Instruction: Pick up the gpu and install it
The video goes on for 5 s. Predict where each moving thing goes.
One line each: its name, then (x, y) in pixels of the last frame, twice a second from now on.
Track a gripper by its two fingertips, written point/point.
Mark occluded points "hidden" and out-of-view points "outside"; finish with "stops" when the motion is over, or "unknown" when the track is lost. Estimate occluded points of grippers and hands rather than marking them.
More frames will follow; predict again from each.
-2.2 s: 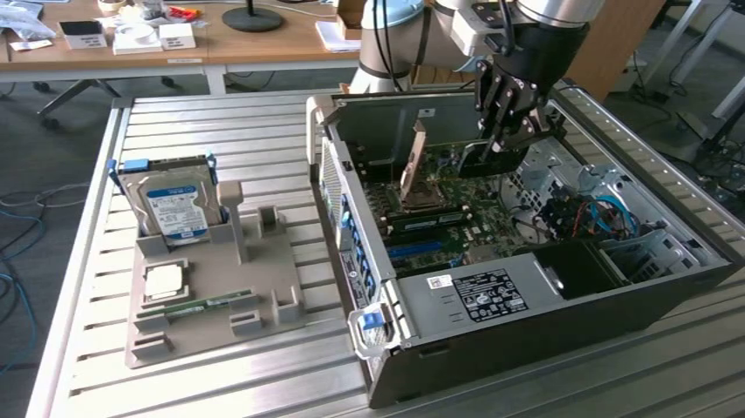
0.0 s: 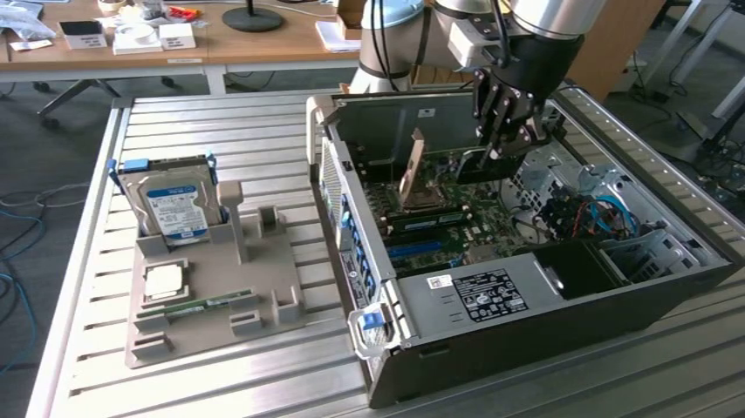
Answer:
graphics card with metal bracket: (462, 167) (460, 172) (458, 176) (456, 179) (456, 180) (456, 181) (454, 184) (453, 186) (452, 189) stops
gripper: (479, 156)/(485, 165) (478, 159)/(484, 169) (476, 164)/(482, 174) (475, 168)/(480, 177) (475, 168)/(480, 177) (474, 170)/(479, 180) (472, 175)/(477, 184) (472, 176)/(477, 185) (471, 177)/(477, 186) (470, 181)/(475, 190) (469, 182)/(474, 192)

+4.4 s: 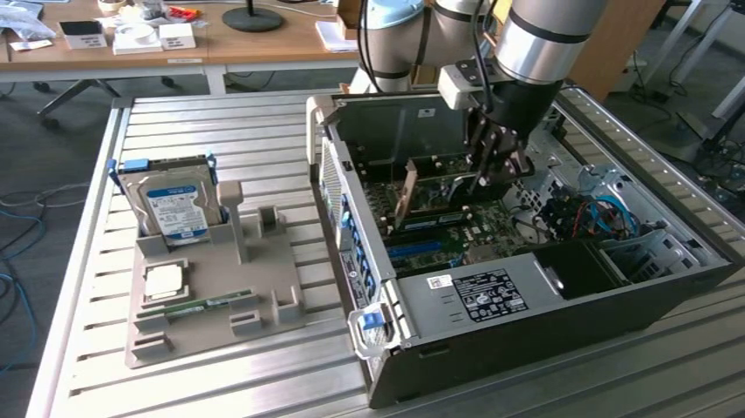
graphics card with metal bracket: (451, 192) (450, 193) (449, 194) (448, 194) (446, 196) (444, 198) (441, 200) (440, 203) stops
gripper: (470, 180)/(475, 189) (469, 182)/(474, 192) (469, 182)/(474, 192) (468, 182)/(473, 192) (465, 183)/(470, 192) (463, 184)/(468, 193) (461, 188)/(466, 198) (459, 192)/(464, 201) (460, 195)/(465, 204) (458, 198)/(463, 207) (457, 200)/(461, 209)

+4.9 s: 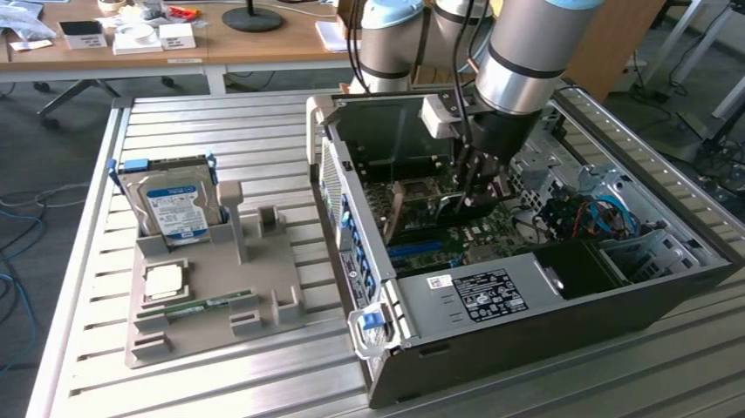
graphics card with metal bracket: (438, 208) (437, 208) (436, 209) (435, 209) (435, 209) (433, 210) (432, 212) (432, 214) (430, 216) (427, 218) (425, 221)
gripper: (457, 200)/(462, 209) (456, 200)/(461, 209) (455, 200)/(460, 210) (455, 200)/(460, 210) (455, 200)/(460, 210) (453, 201)/(457, 210) (452, 202)/(456, 212) (451, 204)/(456, 214) (451, 206)/(455, 216) (446, 209)/(451, 218) (442, 212)/(447, 221)

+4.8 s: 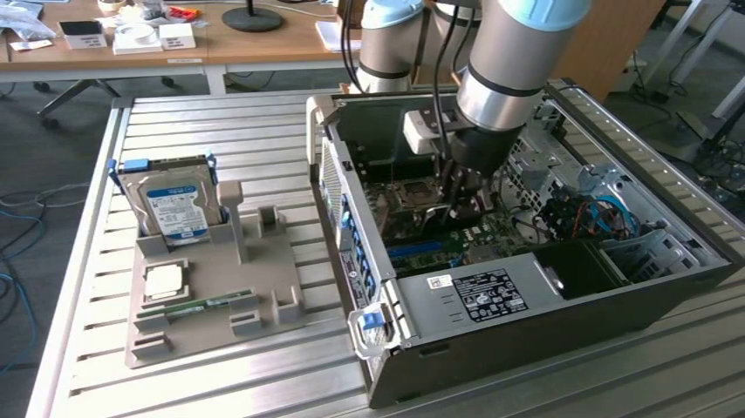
gripper: (443, 210)/(448, 220) (442, 212)/(446, 222) (441, 214)/(445, 224) (439, 215)/(443, 225) (437, 217)/(441, 226) (434, 217)/(439, 227) stops

